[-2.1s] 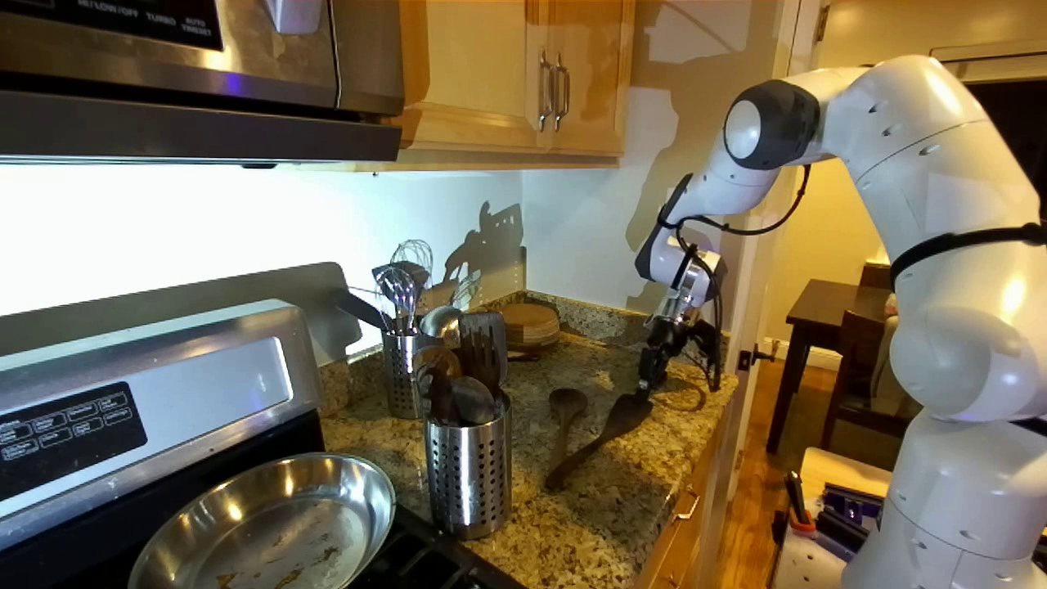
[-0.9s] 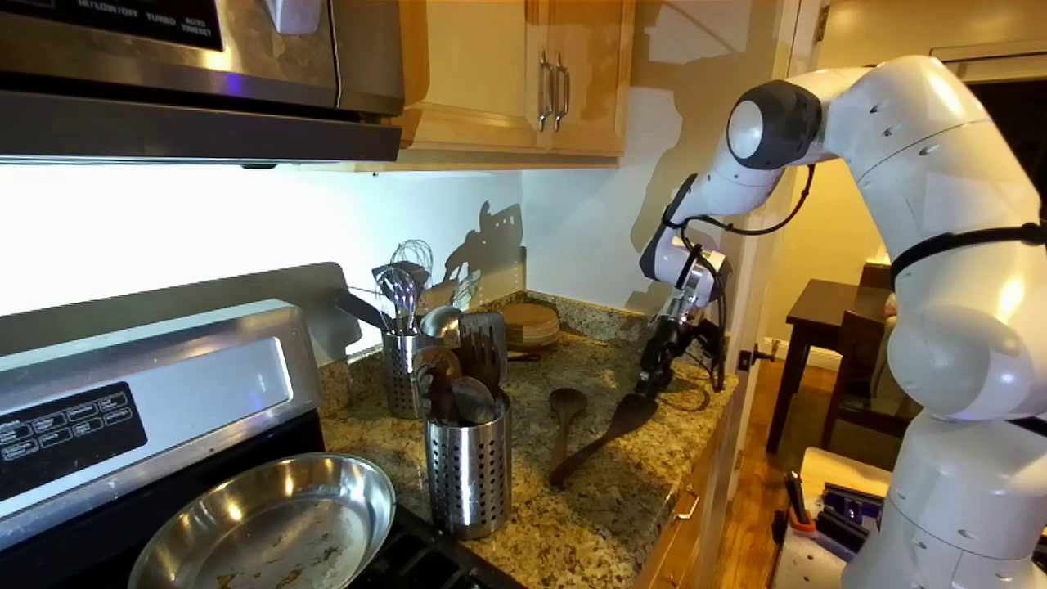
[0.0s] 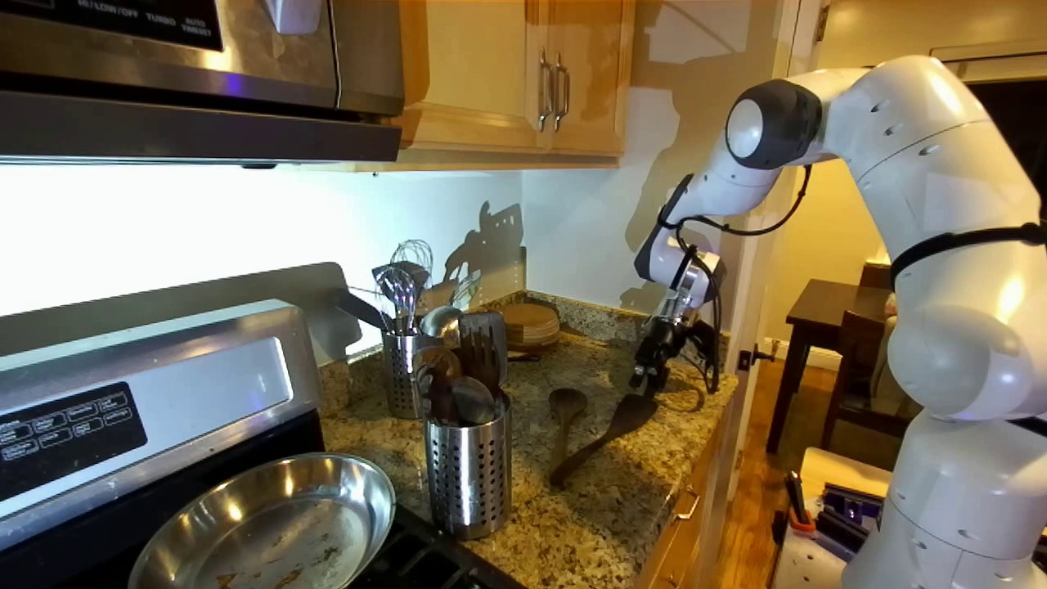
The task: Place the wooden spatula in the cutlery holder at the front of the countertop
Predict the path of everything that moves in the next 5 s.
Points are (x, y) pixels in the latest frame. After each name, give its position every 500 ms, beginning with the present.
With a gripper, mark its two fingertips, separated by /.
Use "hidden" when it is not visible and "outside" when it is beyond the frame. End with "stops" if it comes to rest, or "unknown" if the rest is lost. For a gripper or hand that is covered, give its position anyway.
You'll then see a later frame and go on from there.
dark wooden spatula: (609, 434) (609, 434) (609, 434) (609, 437) (610, 439) (612, 425) (613, 393) (613, 360) (613, 333) (611, 310) (612, 297)
gripper: (647, 403)/(638, 387) (645, 404)/(636, 388) (643, 411)/(637, 402) (642, 414)/(640, 411) (642, 415)/(641, 412) (648, 401)/(647, 399) (652, 372)/(651, 369) (648, 342)/(647, 339) (646, 294)/(646, 291) (638, 264)/(638, 262) (636, 258)/(636, 257)

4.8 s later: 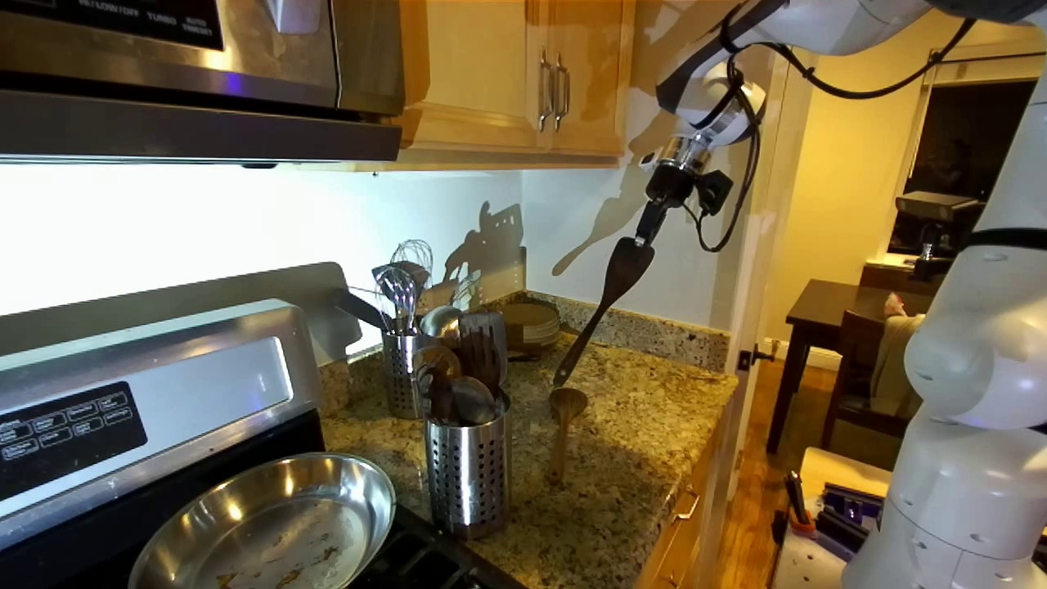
dark wooden spatula: (610, 296) (615, 298) (617, 294) (610, 282) (604, 274) (601, 270) (596, 259) (584, 232) (564, 199) (548, 172) (540, 151)
gripper: (634, 261)/(634, 259) (639, 254)/(639, 254) (636, 248)/(636, 249) (629, 231)/(630, 232) (625, 225)/(625, 226) (624, 225)/(625, 226) (612, 207)/(613, 209) (601, 177)/(603, 179) (580, 140)/(583, 142) (566, 110)/(569, 114) (559, 84)/(563, 88)

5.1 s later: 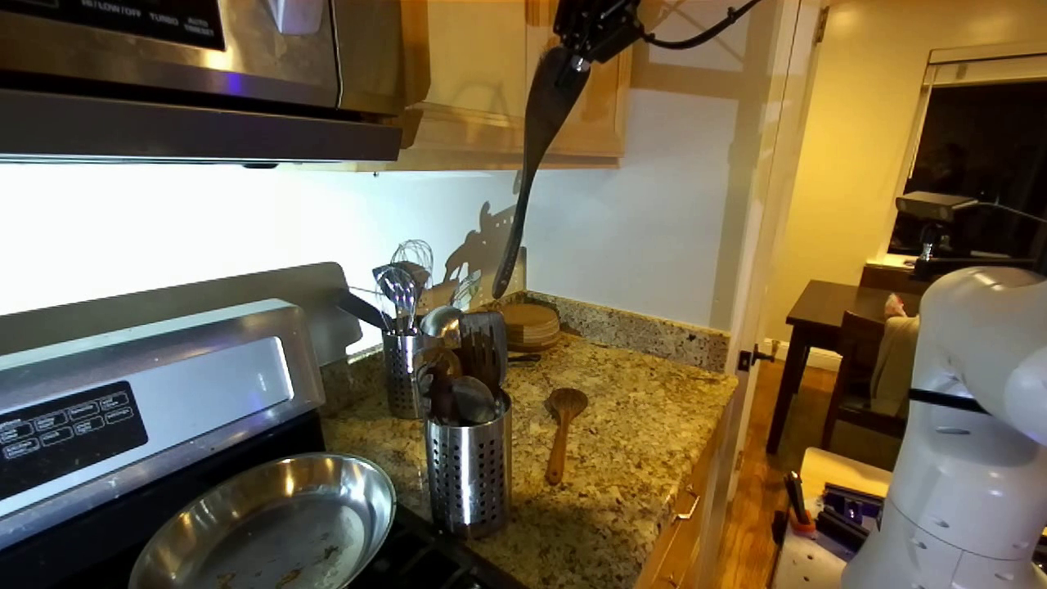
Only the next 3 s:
dark wooden spatula: (538, 146) (535, 174) (529, 208) (510, 282) (482, 382) (474, 409) (474, 409)
gripper: (557, 80)/(561, 84) (550, 102)/(555, 106) (547, 142)/(552, 146) (527, 183)/(532, 186) (500, 217)/(505, 220) (478, 243)/(482, 246) (508, 240)/(527, 251)

